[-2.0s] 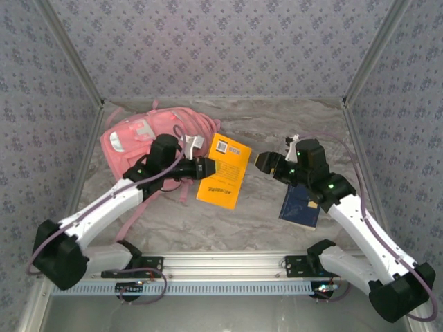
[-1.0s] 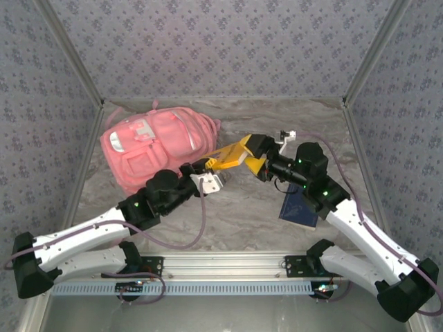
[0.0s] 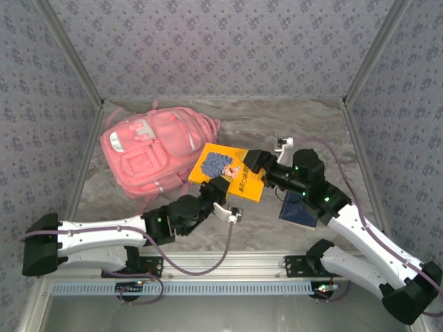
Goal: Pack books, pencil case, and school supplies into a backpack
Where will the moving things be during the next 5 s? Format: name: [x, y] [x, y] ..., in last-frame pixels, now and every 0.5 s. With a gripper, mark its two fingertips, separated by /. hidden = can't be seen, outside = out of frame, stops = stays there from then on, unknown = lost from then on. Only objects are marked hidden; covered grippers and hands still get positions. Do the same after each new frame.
yellow book: [228, 172] [228, 172] [228, 172] [229, 172] [237, 173] [254, 176] [268, 179] [267, 184] [266, 186] [281, 181] [286, 179]
pink backpack: [159, 151] [159, 151] [159, 151] [159, 151] [159, 151] [159, 151] [159, 151] [159, 151] [160, 151] [188, 151] [207, 154]
robot's left gripper: [233, 180]/[233, 182] [231, 180]/[231, 182] [231, 179]/[231, 181] [231, 179]/[231, 181] [224, 169]/[225, 181] [186, 116]/[200, 119] [183, 134]/[190, 128] [190, 129]/[194, 124] [192, 125]/[193, 124] [214, 123]/[214, 123] [221, 128]/[221, 128]
robot's right gripper: [240, 156]/[247, 164] [243, 159]/[246, 165] [243, 162]/[246, 168] [246, 166]/[247, 170] [264, 165]/[264, 167] [278, 170]/[281, 171] [280, 174]/[282, 175] [278, 177]/[280, 179] [277, 180]/[279, 181] [291, 174]/[293, 176] [313, 172]/[316, 173]

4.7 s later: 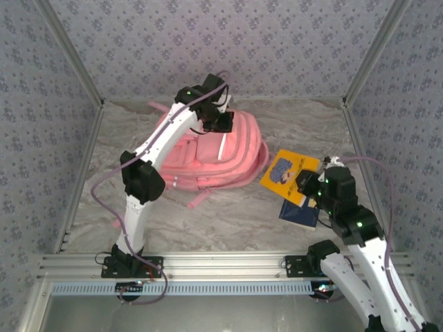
yellow book: [291, 177] [283, 181] [265, 168] [239, 159] hidden [197, 163] [197, 164] hidden hidden hidden hidden
pink backpack: [207, 151] [208, 155] [210, 156] [210, 155] [206, 153] [205, 152] [206, 151] [193, 155] [187, 156] stops
dark blue book: [302, 203] [302, 203] [302, 203] [302, 203] [302, 203] [302, 203] [302, 203] [302, 203] [295, 198] [284, 193] [279, 192]
robot's left gripper: [231, 129]/[231, 129] [219, 126]/[219, 126] [219, 126]/[219, 126] [213, 121]/[213, 121] [215, 120]/[215, 120] [210, 117]/[210, 117] [195, 120]/[195, 120] [195, 131]/[198, 131] [213, 148]/[223, 150] [244, 184]/[253, 185] [254, 191]/[262, 191]
robot's right gripper: [301, 172]/[304, 173] [300, 176]/[303, 177] [278, 166]/[279, 167] [252, 155]/[254, 156] [228, 145]/[230, 146] [213, 137]/[228, 145] [248, 151]/[267, 155] [308, 186]/[331, 202] [303, 190]/[321, 207] [281, 184]/[294, 197] [285, 183]/[293, 192]

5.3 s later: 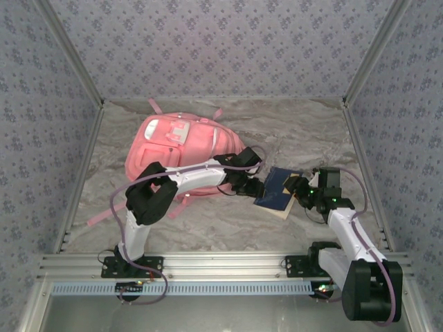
dark blue book: [279, 192] [279, 192] [273, 191] [267, 190] [267, 195] [271, 202] [270, 204] [271, 202] [271, 200] [264, 186] [240, 142]
robot's left gripper: [256, 195]/[264, 196] [254, 192]/[263, 193] [238, 186]/[248, 184] [239, 191]/[248, 185] [237, 195]/[247, 190] [246, 203]/[257, 201] [251, 202]/[262, 200] [260, 200]/[270, 196] [268, 198]/[272, 196] [264, 188]/[265, 187] [232, 147]/[233, 146]
robot's right gripper: [286, 183]/[293, 191] [289, 191]/[289, 191] [284, 180]/[284, 180] [271, 176]/[271, 176] [282, 209]/[283, 210] [286, 202]/[297, 212] [289, 208]/[289, 208] [289, 209]/[289, 209] [289, 209]/[289, 209] [287, 186]/[298, 195] [274, 157]/[281, 166]

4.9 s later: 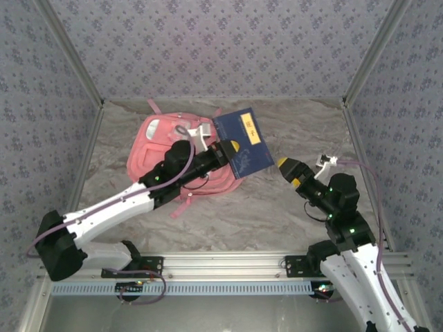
pink backpack: [188, 155] [188, 155] [188, 155] [188, 155] [188, 155] [188, 155] [188, 155] [188, 155] [188, 155] [188, 156] [198, 163]
dark blue book: [244, 143] [227, 135] [223, 136] [221, 139] [220, 139] [242, 146] [280, 157] [284, 165] [280, 169] stops
robot's left gripper: [239, 147]/[239, 146] [223, 141]/[223, 140] [220, 140]/[220, 139] [216, 143]/[217, 142] [215, 143]/[216, 142] [208, 153]/[219, 146] [213, 152]/[227, 152] [214, 158]/[223, 158] [221, 157]/[224, 158] [223, 158]/[223, 158] [206, 143]/[206, 143]
robot's right gripper: [280, 160]/[289, 170] [244, 153]/[249, 163] [236, 143]/[239, 152] [236, 137]/[236, 140] [233, 140]/[234, 142] [265, 146]/[266, 147] [296, 160]/[297, 161] [294, 168]/[295, 169] stops

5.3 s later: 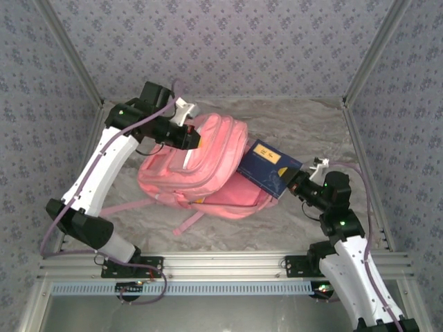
pink backpack: [201, 168] [203, 168] [205, 167] [206, 166] [208, 168] [211, 171] [209, 166] stops
dark blue book: [269, 169] [244, 172] hidden hidden hidden hidden hidden hidden hidden hidden hidden
robot's left gripper: [203, 143]/[203, 143] [206, 142]/[206, 142] [207, 143]/[207, 143] [203, 139]/[203, 139] [208, 140]/[208, 140] [236, 153]/[236, 153] [238, 148]/[238, 148] [224, 156]/[232, 151] [187, 145]/[196, 138] [180, 154]/[189, 146] [178, 159]/[187, 152]
robot's right gripper: [280, 170]/[281, 171] [248, 178]/[249, 178] [214, 159]/[216, 159] [205, 151]/[217, 156] [259, 166]/[272, 169] [249, 193]/[257, 189] [225, 209]/[231, 206] [220, 206]/[229, 203] [213, 212]/[225, 210] [210, 212]/[222, 211] [212, 209]/[220, 208]

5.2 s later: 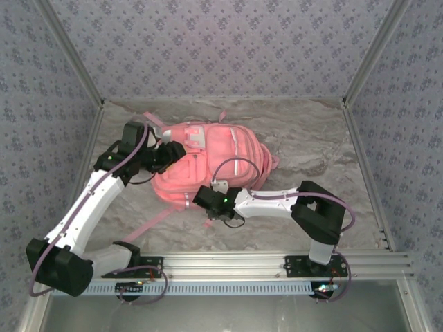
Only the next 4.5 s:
robot's left gripper: [178, 161]/[187, 153] [177, 163]/[186, 155] [170, 186]/[181, 176] [167, 216]/[178, 203] [176, 207]/[181, 200] [176, 200]/[176, 200] stops
robot's right gripper: [215, 208]/[220, 207] [218, 207]/[219, 207] [221, 208]/[222, 208] [219, 207]/[220, 207] [218, 207]/[219, 207] [225, 205]/[227, 205] [227, 206]/[231, 206] [218, 204]/[229, 203] [222, 210]/[230, 213] [214, 205]/[216, 208]

